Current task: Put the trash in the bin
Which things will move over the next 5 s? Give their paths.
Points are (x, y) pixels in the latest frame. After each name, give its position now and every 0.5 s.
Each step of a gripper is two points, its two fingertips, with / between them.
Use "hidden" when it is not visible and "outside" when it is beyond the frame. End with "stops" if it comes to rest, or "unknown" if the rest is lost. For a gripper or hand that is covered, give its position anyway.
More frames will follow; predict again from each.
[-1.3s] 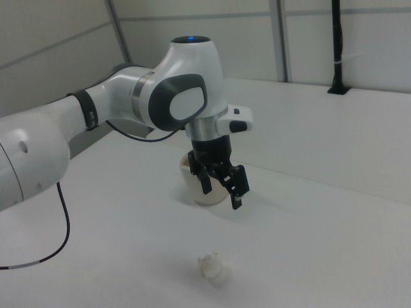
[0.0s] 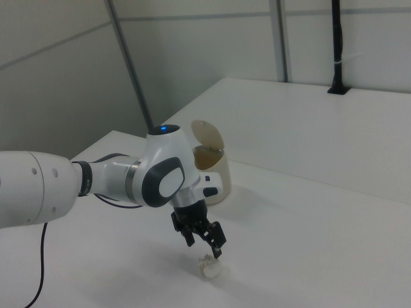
crumpled white paper ball: (212, 268) (210, 267) (208, 266) (216, 214) (210, 173) (205, 157) (207, 166) hidden hidden hidden hidden
gripper: (218, 255)/(193, 244) (219, 267)/(195, 257) (219, 272)/(204, 266) (227, 223)/(221, 220) (225, 162)/(220, 158) (205, 159)/(202, 156) (213, 161)/(200, 149) (213, 182)/(196, 169) (209, 204)/(187, 195) (226, 210)/(200, 199) (233, 212)/(206, 201)

